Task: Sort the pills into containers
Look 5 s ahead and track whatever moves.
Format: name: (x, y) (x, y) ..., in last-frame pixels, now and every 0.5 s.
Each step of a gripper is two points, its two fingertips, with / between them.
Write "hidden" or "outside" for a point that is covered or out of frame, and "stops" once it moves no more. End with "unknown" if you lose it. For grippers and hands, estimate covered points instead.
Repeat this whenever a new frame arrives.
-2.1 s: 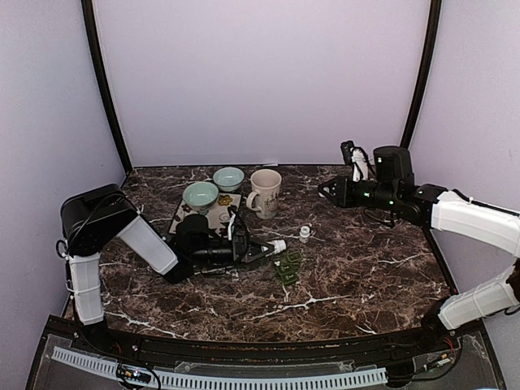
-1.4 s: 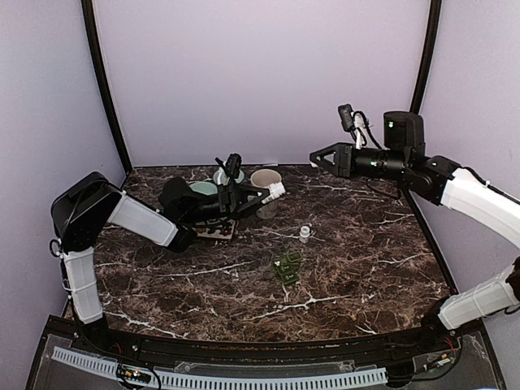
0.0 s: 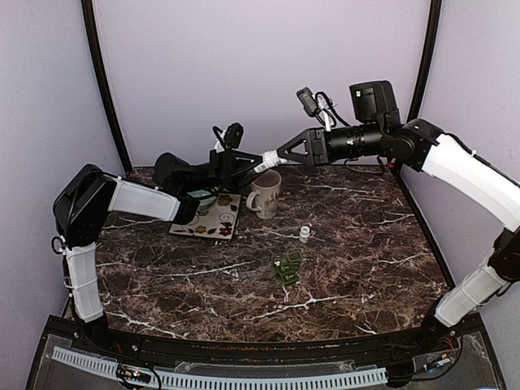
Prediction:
white pill bottle with orange label: (266, 162) (265, 161) (265, 160) (265, 161) (264, 161) (264, 159) (269, 158) (270, 160) (268, 153) (268, 143) (266, 141)
white bottle cap: (280, 156) (278, 156) (278, 154) (277, 156) (276, 156) (275, 154) (278, 156) (281, 158) (278, 151) (278, 139) (276, 137)
robot's left gripper: (267, 167)/(261, 161) (267, 166)/(261, 160) (268, 165)/(261, 158) (267, 168)/(261, 161) (267, 168)/(261, 161) (266, 163)/(261, 160) (268, 161)/(267, 161) (269, 164)/(271, 166) (265, 156)/(263, 155) (268, 145)/(264, 142) (268, 148)/(263, 145)
robot's right gripper: (279, 153)/(283, 152) (275, 152)/(280, 151) (276, 150)/(280, 149) (274, 155)/(278, 154) (272, 155)/(277, 154) (269, 151)/(274, 152) (273, 151)/(279, 154) (275, 153)/(280, 158) (272, 144)/(276, 148) (274, 132)/(278, 134) (272, 138)/(276, 137)

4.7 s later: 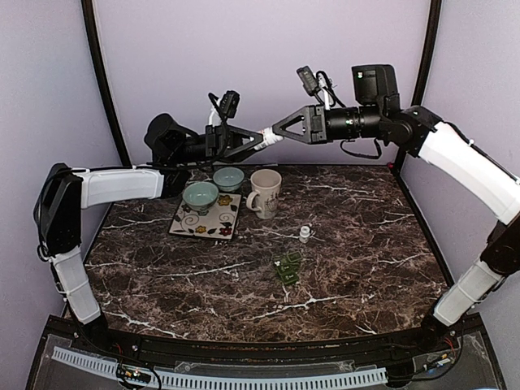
white pill bottle with orange label: (266, 139) (265, 144) (266, 140) (269, 141) (272, 143) (269, 154) (269, 157) (267, 155) (271, 158) (265, 158) (259, 158)
white bottle cap: (277, 135) (275, 140) (277, 136) (279, 139) (281, 142) (278, 151) (275, 152) (273, 149) (276, 153) (272, 153) (267, 153)
robot's left gripper: (268, 143)/(263, 140) (268, 149)/(262, 145) (269, 144)/(264, 142) (270, 145)/(267, 145) (273, 148)/(274, 152) (268, 158)/(274, 164) (263, 160)/(272, 170) (263, 154)/(273, 164) (258, 159)/(269, 169) (261, 159)/(272, 171) (242, 150)/(250, 158)
robot's right gripper: (272, 131)/(276, 132) (271, 139)/(276, 138) (269, 134)/(274, 135) (271, 137)/(276, 140) (274, 139)/(279, 144) (270, 145)/(275, 150) (267, 150)/(273, 155) (266, 144)/(271, 150) (263, 147)/(269, 153) (261, 139)/(269, 148) (277, 123)/(285, 131)

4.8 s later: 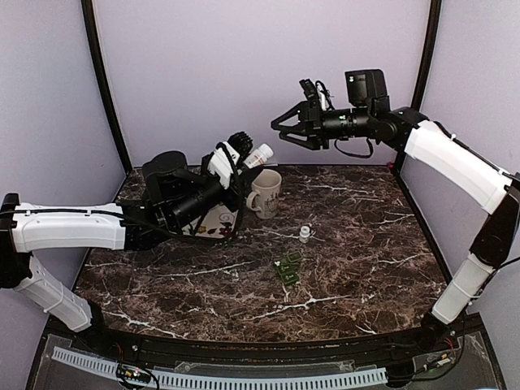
white pill bottle with orange label: (258, 157) (260, 159) (261, 162) (261, 160) (261, 159) (261, 160) (261, 159) (262, 160) (263, 146) (262, 155) (265, 156)
robot's left gripper: (251, 156)/(261, 166) (251, 144)/(255, 148) (256, 165)/(255, 165) (258, 169)/(256, 167) (259, 166)/(255, 163) (260, 166)/(257, 163) (261, 169)/(257, 166) (260, 166)/(257, 165) (261, 151)/(266, 157) (258, 155)/(266, 165) (255, 152)/(265, 163)
robot's right gripper: (272, 126)/(280, 136) (281, 136)/(288, 140) (281, 137)/(287, 139) (279, 144)/(284, 146) (273, 151)/(278, 153) (268, 160)/(272, 162) (266, 159)/(269, 160) (264, 157)/(267, 160) (265, 140)/(268, 144) (264, 146)/(267, 150) (263, 144)/(266, 149)

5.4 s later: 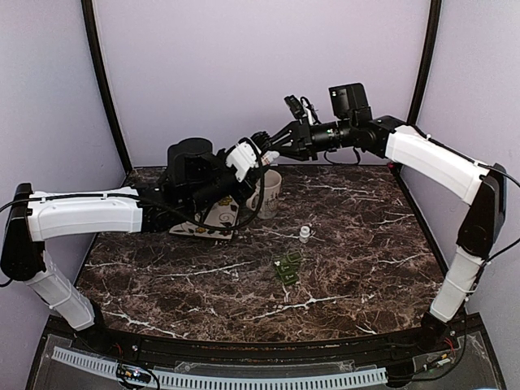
white pill bottle with orange label: (267, 158) (271, 160) (261, 147) (261, 153) (261, 159) (259, 157) (260, 159) (262, 161) (263, 160) (264, 163) (282, 176)
white bottle cap: (275, 154) (277, 156) (267, 143) (268, 149) (269, 155) (268, 152) (269, 155) (272, 158) (273, 158) (273, 159) (289, 170)
robot's left gripper: (257, 155)/(266, 166) (259, 156)/(268, 167) (249, 144)/(259, 154) (255, 153)/(263, 163) (256, 161)/(264, 171) (255, 158)/(263, 168) (257, 159)/(264, 169) (259, 161)/(266, 172) (260, 159)/(266, 170) (248, 156)/(266, 181) (235, 158)/(256, 181)
robot's right gripper: (265, 147)/(269, 151) (268, 149)/(272, 153) (269, 162)/(274, 167) (271, 157)/(277, 164) (270, 155)/(276, 162) (269, 156)/(275, 163) (266, 158)/(273, 165) (265, 156)/(270, 161) (267, 155)/(270, 159) (268, 156)/(272, 160) (284, 168)/(291, 170)

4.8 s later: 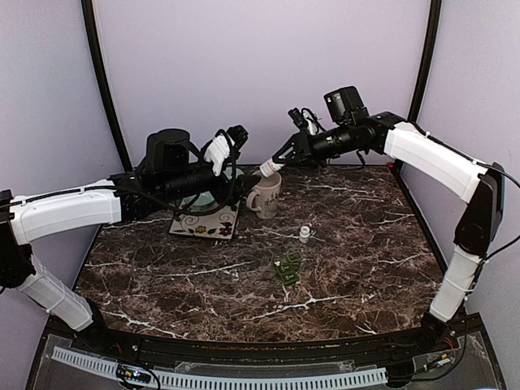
white pill bottle with orange label: (271, 166) (308, 200) (314, 209) (320, 217) (323, 221) (323, 221) hidden hidden hidden hidden hidden
white bottle cap: (279, 161) (312, 192) (317, 202) (321, 211) (323, 215) (323, 215) hidden hidden hidden hidden hidden
robot's left gripper: (239, 155)/(259, 179) (233, 165)/(255, 188) (236, 177)/(257, 199) (238, 206)/(258, 227) (238, 225)/(256, 243) (240, 234)/(257, 251) (250, 252)/(255, 257) (261, 266)/(262, 267) (266, 271)/(266, 272) stops
robot's right gripper: (275, 160)/(281, 163) (307, 194)/(315, 193) (322, 214)/(330, 213) (321, 219)/(329, 217) (318, 218)/(331, 216) (319, 209)/(334, 206) (320, 204)/(327, 203) (318, 237)/(318, 237) (309, 247)/(309, 247) (305, 250)/(305, 250) (303, 255)/(303, 255)

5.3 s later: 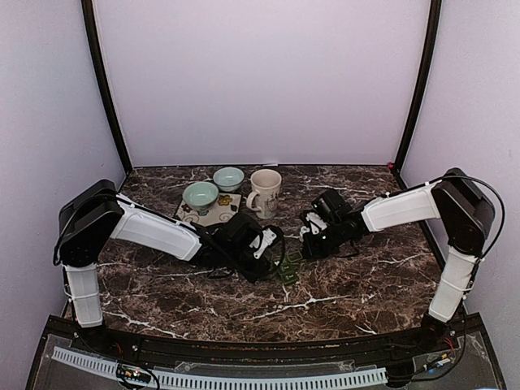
robot's right gripper: (301, 256)/(301, 256) (300, 256)/(300, 256) (299, 255)/(299, 255) (298, 253)/(298, 253) (297, 253)/(297, 253) (294, 250)/(295, 250) (291, 251)/(291, 251) (289, 253)/(290, 253) (286, 254)/(291, 253) (284, 258)/(291, 257) (281, 259)/(289, 257)

